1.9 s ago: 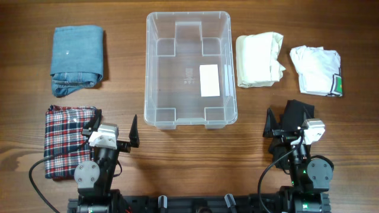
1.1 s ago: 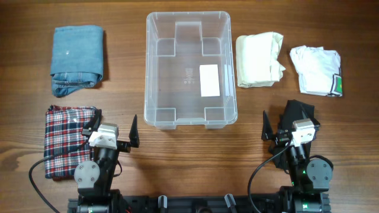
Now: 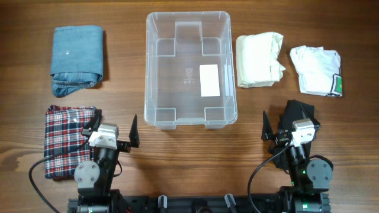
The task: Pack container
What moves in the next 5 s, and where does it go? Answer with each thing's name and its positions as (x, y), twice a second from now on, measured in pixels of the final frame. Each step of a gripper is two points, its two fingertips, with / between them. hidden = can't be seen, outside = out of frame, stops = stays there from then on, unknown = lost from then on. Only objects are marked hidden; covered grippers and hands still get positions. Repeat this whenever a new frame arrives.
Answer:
folded cream cloth: (259, 60) (259, 60) (259, 60) (259, 60) (259, 60) (259, 60) (259, 60) (259, 60) (259, 60) (258, 60) (257, 47)
robot's right gripper: (266, 111)/(299, 105) (266, 111)/(299, 105) (265, 111)/(293, 106) (270, 104)/(299, 95) (262, 55)/(291, 54) (271, 55)/(296, 56) (268, 65)/(289, 65) (265, 62)/(285, 61) (260, 63)/(277, 63) (258, 59)/(269, 61) (262, 58)/(264, 59)

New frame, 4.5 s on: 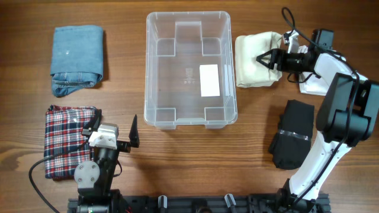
folded cream cloth: (258, 60) (257, 47) (255, 35) (243, 28) (190, 47) (180, 56) (177, 58) (177, 58) (185, 60) stops
robot's right gripper: (258, 59)/(269, 61) (262, 58)/(264, 59) (270, 42)/(272, 43) (235, 23)/(238, 23) (184, 44)/(188, 45) (184, 52)/(188, 54) (180, 53)/(183, 54) (173, 50)/(188, 53) (177, 40)/(196, 40) (205, 50)/(205, 50) (209, 60)/(209, 60)

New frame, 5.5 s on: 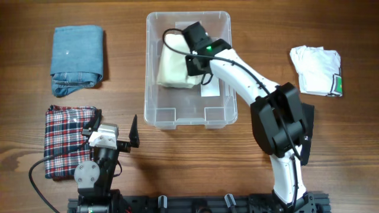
robot's right gripper: (198, 66)/(198, 66) (195, 59)/(195, 59) (207, 45)/(207, 45) (203, 47)/(203, 47) (191, 46)/(191, 46) (194, 40)/(203, 38) (280, 25)/(309, 29) (291, 50)/(321, 47) (296, 62)/(324, 56) (298, 65)/(326, 59) (295, 73)/(322, 66)

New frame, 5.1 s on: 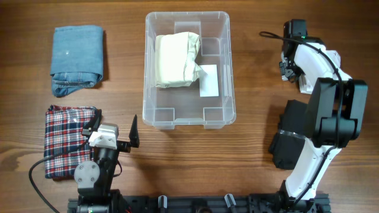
white garment with green patch: (317, 70) (318, 70) (320, 70) (323, 70) (300, 60) (261, 44) (221, 28) (209, 36) (204, 48) (199, 53) (199, 55)
robot's right gripper: (294, 75)/(321, 67) (302, 73)/(323, 65) (303, 73)/(324, 66) (310, 72)/(316, 71) (320, 60)/(322, 60) (296, 18)/(298, 18) (224, 30)/(226, 30) (209, 45)/(212, 45) (213, 52)/(215, 52) (195, 45)/(212, 46) (199, 36)/(203, 36)

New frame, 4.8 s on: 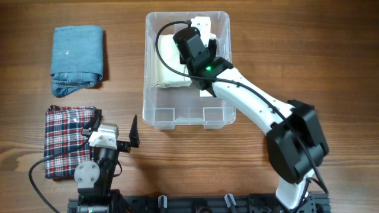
robot's right gripper: (189, 40)/(205, 39) (206, 38)/(206, 38) (196, 57)/(196, 57) (197, 35)/(197, 35) (185, 47)/(185, 47) (190, 43)/(190, 43) (260, 37)/(277, 41) (284, 89)/(303, 102) (289, 113)/(301, 132) (287, 117)/(294, 129) (285, 114)/(285, 115)

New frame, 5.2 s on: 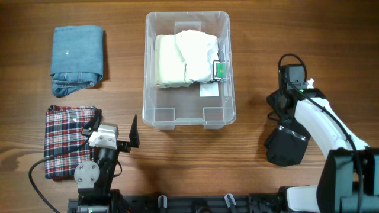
taped black cloth bundle: (291, 133) (291, 133) (291, 133) (285, 116) (278, 95) (275, 78) (275, 78) (275, 78) (274, 77) (272, 74) (282, 47)
robot's right gripper: (281, 106)/(281, 106) (297, 91)/(297, 91) (308, 119)/(308, 119) (297, 138)/(297, 138) (279, 106)/(280, 106) (279, 62)/(283, 68) (296, 76)/(314, 93) (283, 82)/(297, 95) (275, 81)/(288, 94) (275, 80)/(278, 84) (287, 52)/(288, 54)

